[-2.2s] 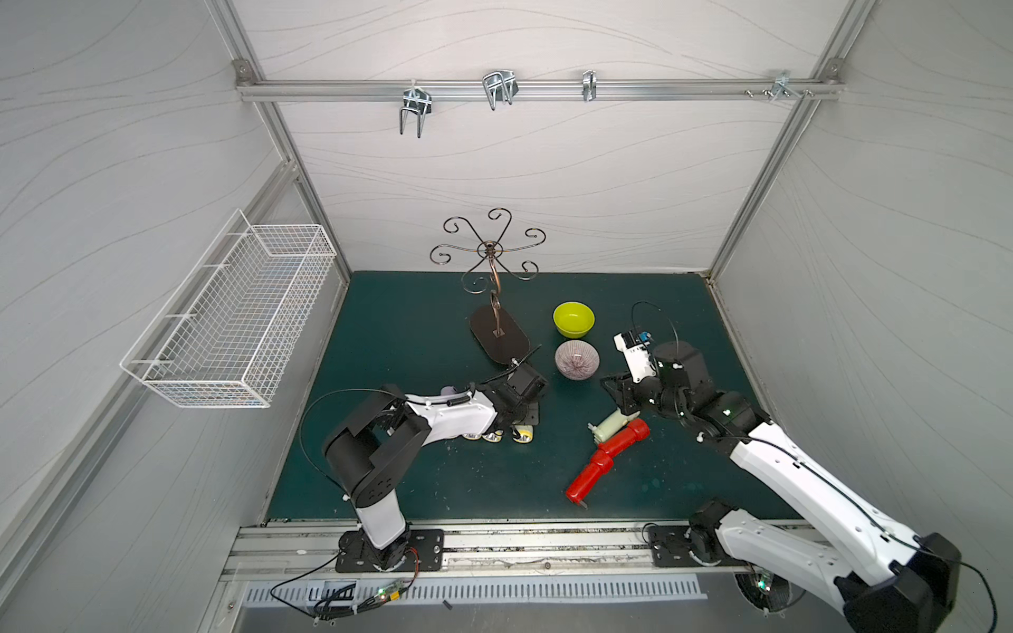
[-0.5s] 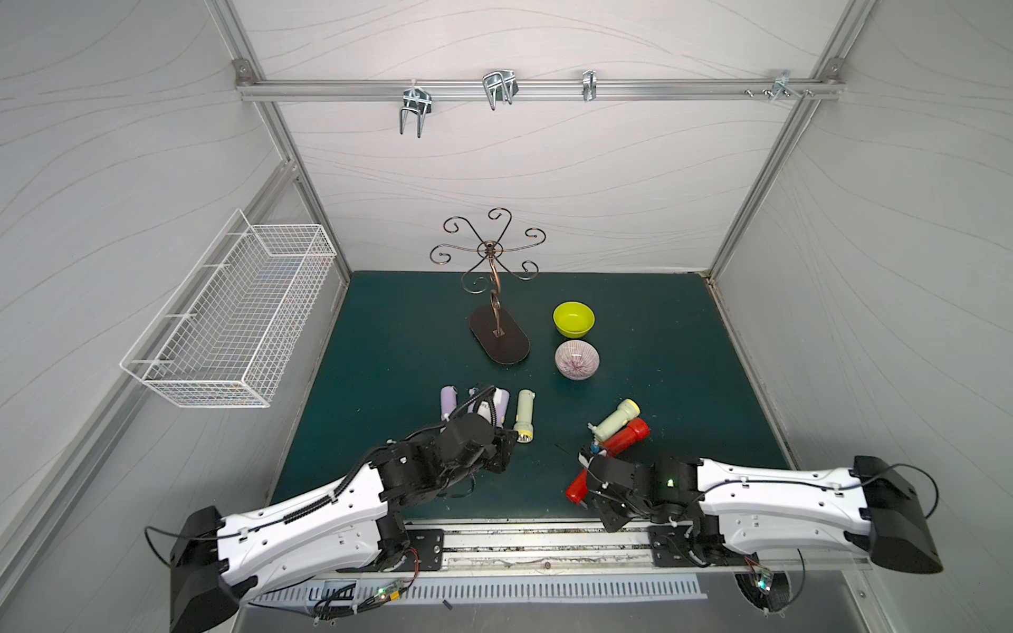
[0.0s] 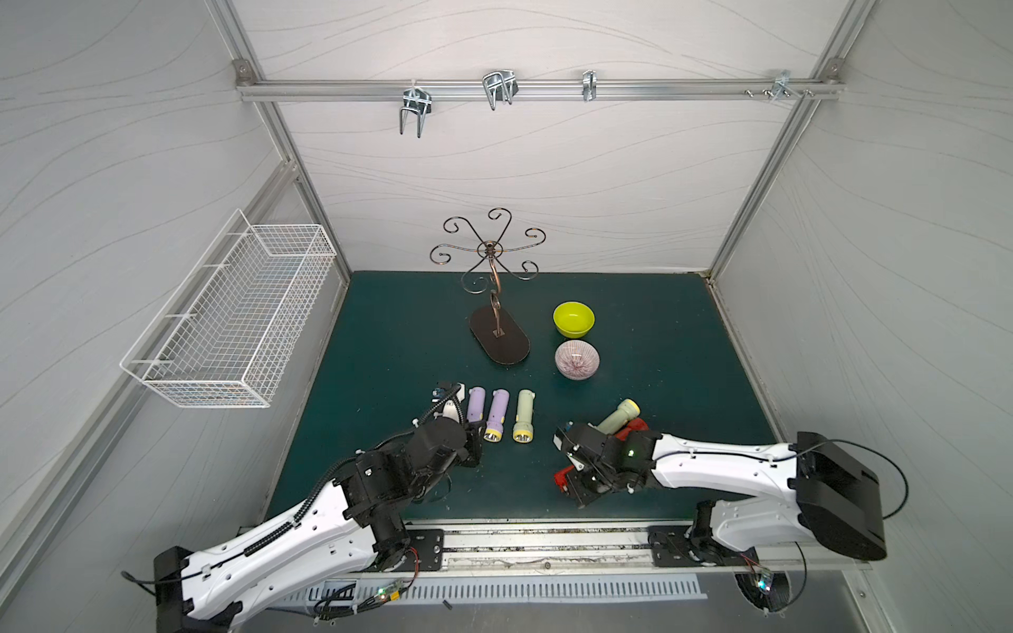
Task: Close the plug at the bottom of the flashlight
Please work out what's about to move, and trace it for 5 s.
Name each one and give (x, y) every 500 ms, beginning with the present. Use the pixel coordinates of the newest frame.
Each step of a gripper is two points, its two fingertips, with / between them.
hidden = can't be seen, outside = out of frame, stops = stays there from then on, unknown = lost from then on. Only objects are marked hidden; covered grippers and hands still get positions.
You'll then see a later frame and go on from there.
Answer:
red flashlight: (578, 468) (581, 443) (581, 442) (581, 442) (582, 442) (575, 447) (576, 446) (579, 445) (573, 442) (568, 433) (554, 423)
left gripper: (480, 461)/(461, 457) (478, 462)/(459, 459) (499, 458)/(481, 454) (540, 444)/(525, 438) (563, 444)/(550, 435) (570, 443)/(557, 438) (581, 442)/(564, 442) (590, 442)/(570, 440) (586, 442)/(567, 434) (577, 436)/(560, 427) (560, 427)/(548, 418)
right gripper: (559, 454)/(575, 491) (552, 440)/(564, 462) (566, 424)/(575, 443) (593, 419)/(601, 438) (601, 437)/(609, 454) (590, 452)/(599, 472) (595, 448)/(602, 467) (628, 438)/(633, 457) (628, 438)/(633, 457) (625, 437)/(631, 456) (606, 424)/(614, 438)

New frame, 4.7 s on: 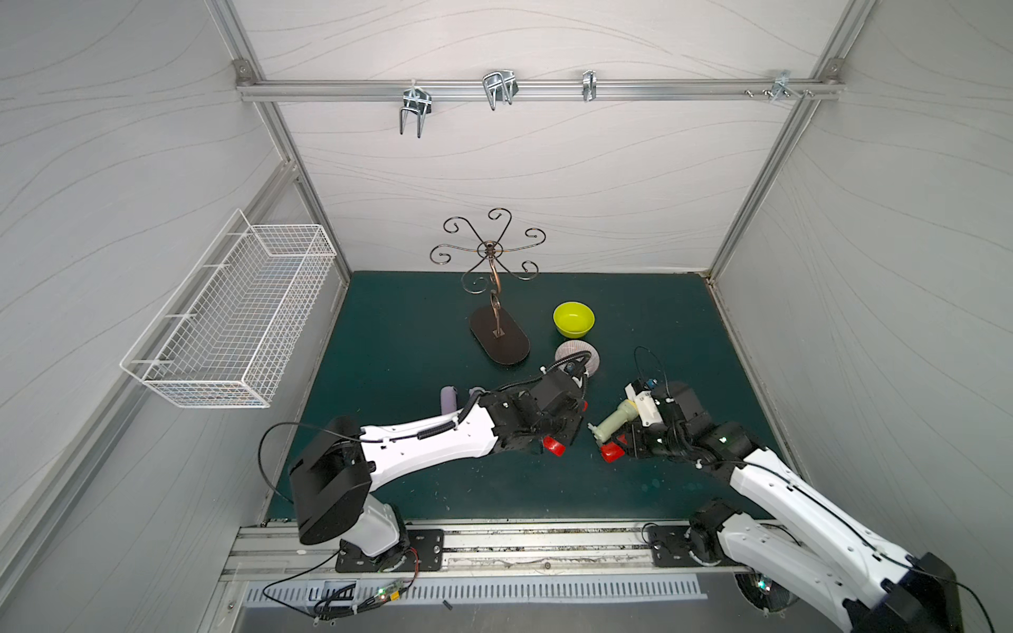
red flashlight: (565, 429) (551, 420) (546, 413) (545, 409) (540, 401) (532, 386) (525, 370) stops
left gripper: (573, 434)/(557, 424) (558, 424)/(546, 413) (556, 416)/(544, 403) (557, 411)/(546, 397) (553, 402)/(542, 388) (543, 389)/(532, 375) (532, 376)/(521, 364) stops
right gripper: (624, 437)/(630, 456) (601, 408)/(607, 419) (588, 376)/(592, 383) (577, 356)/(581, 363) (569, 357)/(573, 363) (562, 357)/(564, 363) (556, 347)/(558, 353) (544, 348)/(546, 354) stops

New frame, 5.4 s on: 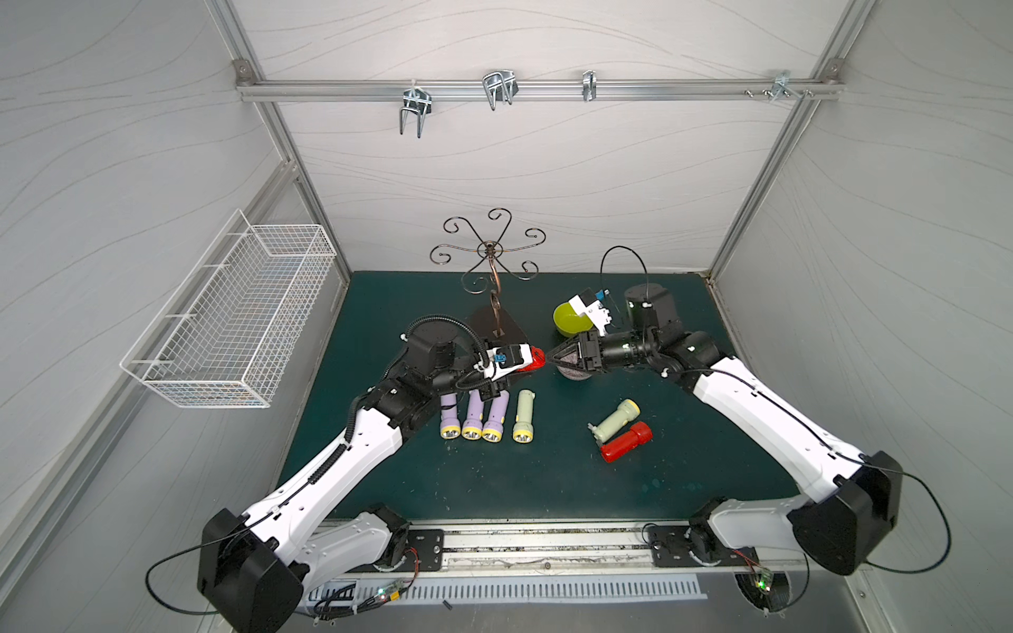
red flashlight: (521, 369) (521, 367) (521, 368) (519, 369) (518, 369) (520, 357) (525, 342) (531, 374) (546, 416) (553, 409) (561, 397)
left gripper: (527, 375)/(516, 362) (527, 373)/(516, 361) (527, 375)/(516, 362) (526, 375)/(515, 362) (524, 375)/(513, 362) (526, 364)/(514, 352) (531, 349)/(516, 341) (539, 377)/(521, 373) (555, 417)/(536, 414) (561, 409)/(544, 405) (568, 394)/(553, 389)
right gripper: (548, 351)/(549, 358) (543, 345)/(544, 351) (536, 347)/(538, 354) (534, 350)/(536, 356) (539, 352)/(540, 358) (553, 365)/(554, 371) (575, 390)/(577, 397) (597, 406)/(603, 416) (601, 413)/(613, 433) (584, 411)/(595, 436) (564, 404)/(570, 429)

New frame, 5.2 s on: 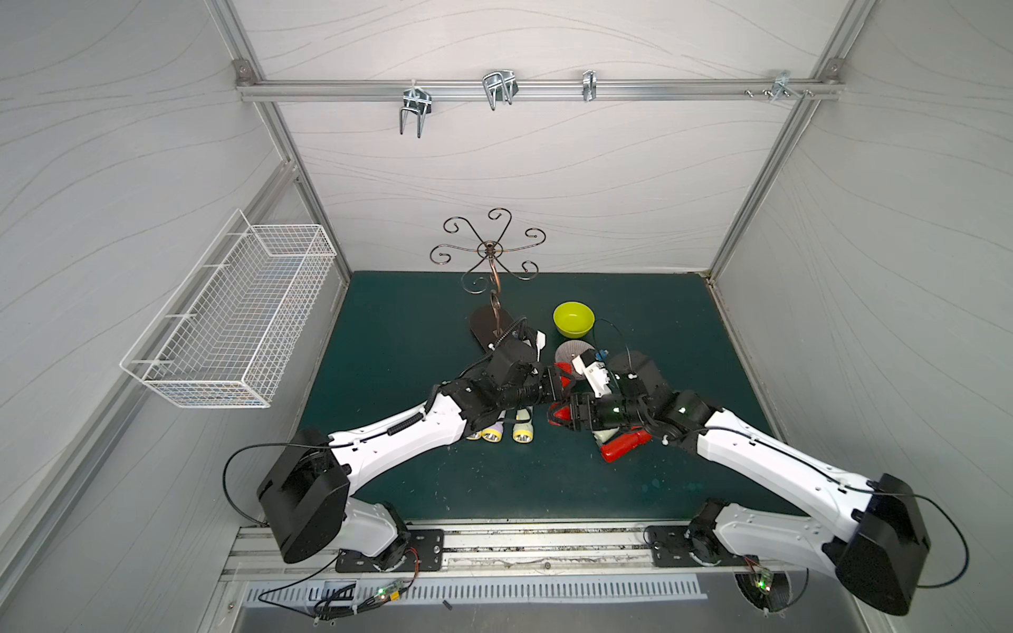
red flashlight: (564, 392) (564, 392) (562, 399) (558, 414) stops
left gripper: (570, 389)/(556, 383) (569, 390)/(554, 379) (556, 395)/(545, 369) (518, 396)/(514, 367) (497, 401)/(493, 372) (487, 409)/(482, 379) (485, 411)/(480, 380) (492, 413)/(487, 382) (528, 420)/(524, 390) (566, 436)/(563, 409) (606, 465)/(606, 443)
right gripper: (557, 402)/(562, 427) (557, 403)/(562, 426) (553, 412)/(566, 428) (550, 427)/(567, 436) (542, 430)/(561, 435) (543, 426)/(562, 429) (545, 420)/(564, 425) (557, 420)/(576, 428) (605, 444)/(623, 455) (635, 446)/(651, 459) (641, 415)/(654, 429)

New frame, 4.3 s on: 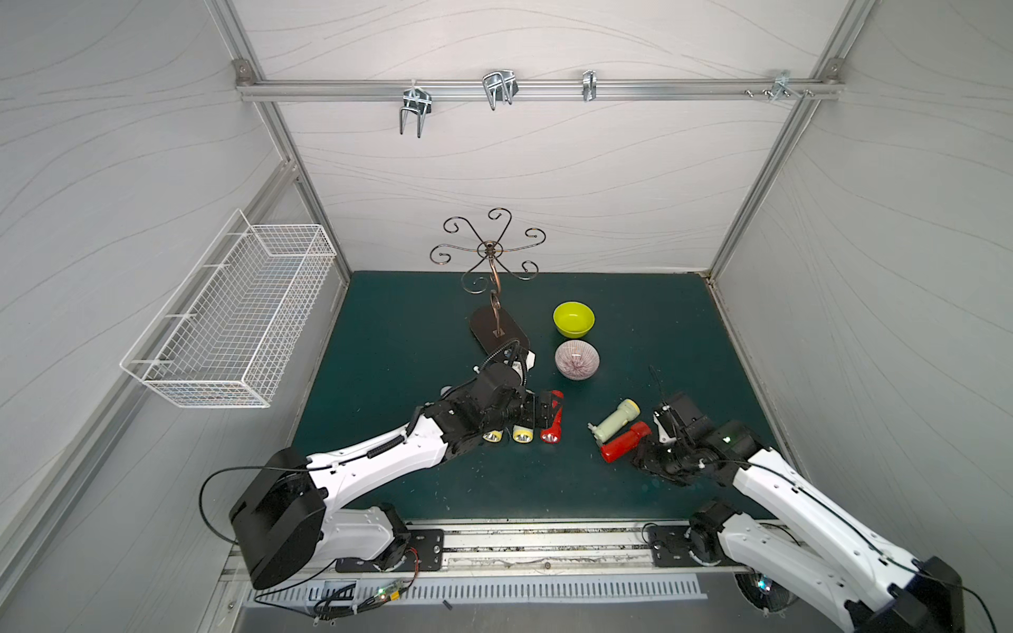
red flashlight: (625, 440) (626, 441) (627, 442) (627, 442) (627, 446) (622, 446) (616, 449) (616, 450) (616, 453) (619, 461) (606, 459)
pale green flashlight: (614, 421) (614, 421) (614, 421) (614, 420) (616, 416) (624, 410) (628, 405) stops
left gripper: (549, 424)/(546, 396) (590, 454)/(589, 430) (619, 481)/(628, 457) (622, 486)/(632, 461) (622, 484)/(632, 459) (614, 462)/(626, 440) (608, 450)/(624, 436) (605, 443)/(623, 433) (608, 445)/(627, 438) (609, 454)/(630, 451) (603, 451)/(622, 457)
right gripper: (633, 459)/(651, 472) (639, 427)/(653, 441) (640, 414)/(653, 429) (636, 412)/(651, 427) (637, 416)/(651, 430) (636, 429)/(649, 445) (630, 438)/(644, 453) (641, 435)/(654, 451) (646, 434)/(658, 449) (646, 434)/(658, 448) (651, 418)/(660, 432)

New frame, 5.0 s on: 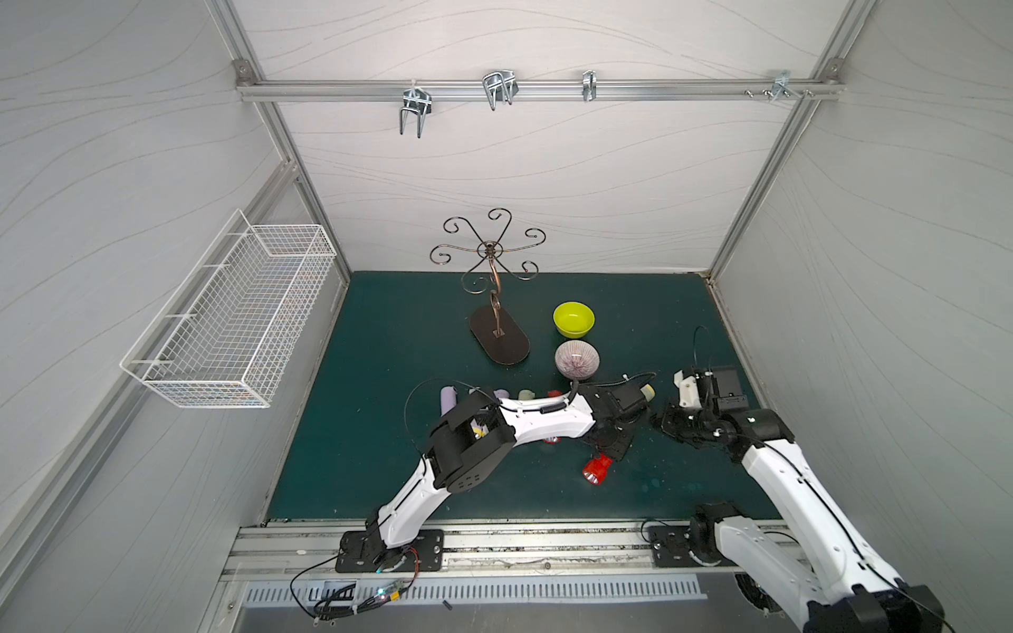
red flashlight: (606, 459) (597, 442) (573, 424) (576, 425) (567, 423) (563, 420) (561, 417) (562, 417) (562, 418) (561, 417) (559, 410)
left gripper: (603, 451)/(622, 457) (591, 435)/(608, 445) (567, 418)/(579, 430) (572, 416)/(585, 429) (565, 413)/(578, 424) (561, 409)/(573, 420) (559, 407)/(570, 418) (560, 407)/(571, 418) (561, 407)/(572, 418) (561, 406)/(572, 417) (558, 399)/(569, 410)
right gripper: (651, 418)/(660, 432) (645, 420)/(653, 432) (627, 404)/(632, 411) (603, 383)/(606, 389) (587, 378)/(589, 385) (581, 387)/(583, 393) (577, 391)/(579, 398) stops

